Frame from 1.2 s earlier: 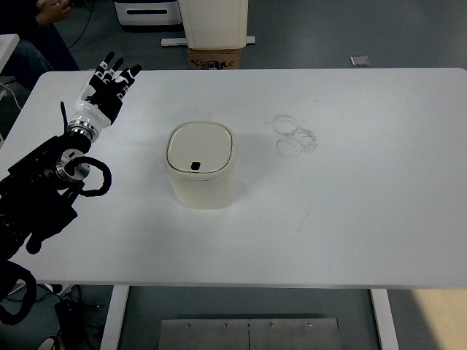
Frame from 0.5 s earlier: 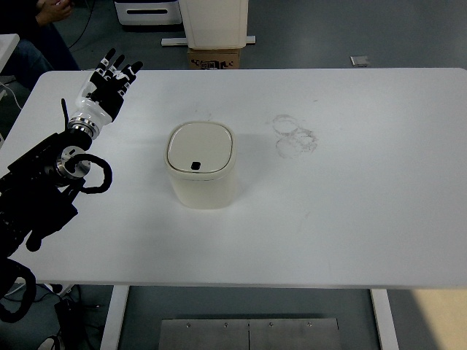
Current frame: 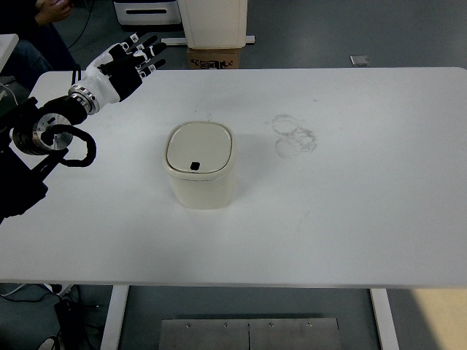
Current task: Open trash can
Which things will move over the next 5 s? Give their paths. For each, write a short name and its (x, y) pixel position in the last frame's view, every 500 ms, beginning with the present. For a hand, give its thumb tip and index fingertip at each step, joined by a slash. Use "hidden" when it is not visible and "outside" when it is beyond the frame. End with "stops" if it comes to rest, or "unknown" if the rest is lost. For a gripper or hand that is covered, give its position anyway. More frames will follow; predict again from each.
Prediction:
cream trash can lid: (199, 147) (199, 147) (199, 147) (199, 147) (199, 147) (199, 147) (199, 147) (199, 139) (199, 113) (200, 106) (200, 106)
black and white robot hand: (164, 61)/(144, 32) (180, 45)/(171, 5) (194, 96)/(212, 45) (179, 138)/(221, 85) (175, 183)/(227, 133) (168, 200)/(221, 152) (158, 209)/(210, 163) (160, 193)/(211, 146) (185, 115)/(218, 58) (194, 61)/(196, 8) (177, 51)/(161, 12)

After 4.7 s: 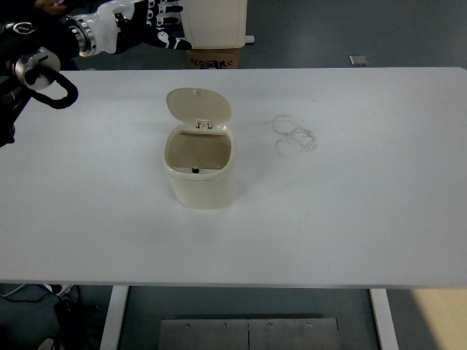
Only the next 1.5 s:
black and white robot hand: (190, 47)/(180, 0) (167, 54)/(147, 20) (151, 66)/(126, 42) (147, 77)/(123, 56)

